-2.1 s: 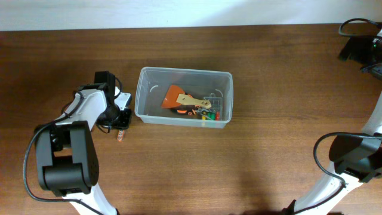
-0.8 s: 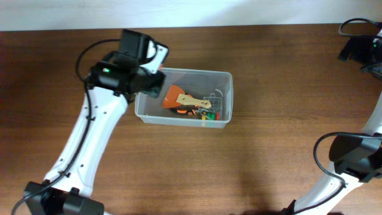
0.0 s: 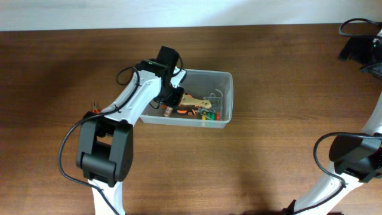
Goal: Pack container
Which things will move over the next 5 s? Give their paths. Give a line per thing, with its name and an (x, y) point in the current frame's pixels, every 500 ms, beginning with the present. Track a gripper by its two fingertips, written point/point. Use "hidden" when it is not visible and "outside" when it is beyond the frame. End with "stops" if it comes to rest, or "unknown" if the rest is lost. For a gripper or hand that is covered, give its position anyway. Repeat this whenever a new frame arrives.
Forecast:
orange socket rail: (173, 102) (158, 99) stops
red-handled pliers: (97, 118) (97, 118) (97, 118) (97, 118) (97, 118) (97, 118) (96, 118) (95, 118) (94, 119) (90, 122) (81, 110)
robot's left gripper: (169, 100)/(177, 102) (170, 93)/(181, 97) (109, 87)/(129, 85) (96, 119)/(118, 109) (84, 123)/(108, 107) (97, 125)/(116, 109) (99, 123)/(117, 108) (103, 121)/(112, 114) (96, 126)/(103, 119) (97, 124)/(99, 122) (91, 112)/(93, 111)

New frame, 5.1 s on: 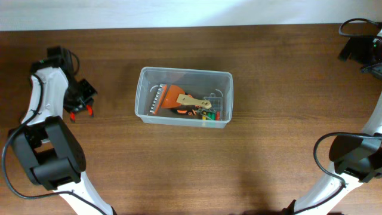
red-handled pliers: (80, 107) (109, 72) (150, 80) (175, 89) (175, 99) (169, 99) stops
robot's left gripper: (89, 107)/(91, 106) (119, 72)/(120, 71) (174, 79)/(175, 79) (181, 86)/(182, 86) (181, 102)/(185, 103) (181, 94)/(188, 95) (103, 52)/(127, 44) (77, 58)/(109, 45) stops
robot's right gripper: (341, 57)/(373, 73) (341, 57)/(373, 73) (341, 57)/(373, 73) (341, 57)/(373, 73) (341, 57)/(373, 73) (341, 57)/(373, 73) (341, 57)/(373, 73) (341, 57)/(373, 73) (344, 55)/(377, 71) (355, 52)/outside (349, 89)/outside

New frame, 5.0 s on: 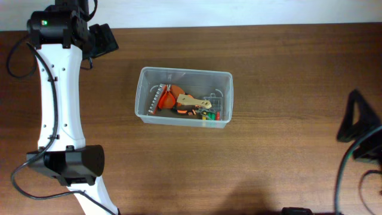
robot's left gripper: (77, 58)/(109, 45) (77, 58)/(109, 45) (77, 58)/(109, 45) (77, 58)/(109, 45) (77, 58)/(109, 45) (77, 58)/(109, 45) (77, 58)/(109, 45) (77, 58)/(109, 45) (62, 52)/(96, 37) outside/(8, 76) (3, 156)/(43, 126)
robot's right gripper: (349, 89)/outside (301, 118)/(340, 121) (285, 124)/(319, 126) (279, 128)/(310, 130) (266, 131)/(297, 129) (261, 134)/(292, 128) stops

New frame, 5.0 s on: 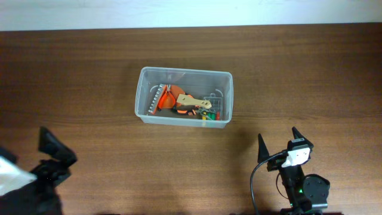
robot's left gripper: (3, 156)/(43, 126) (62, 155)/(92, 136) (76, 157)/(104, 141) (82, 158)/(110, 144) (83, 158)/(113, 146) (84, 152)/(117, 148) (82, 147)/(116, 143) (78, 140)/(112, 133) (74, 140)/(108, 131) (78, 144)/(111, 135) (78, 144)/(111, 135)

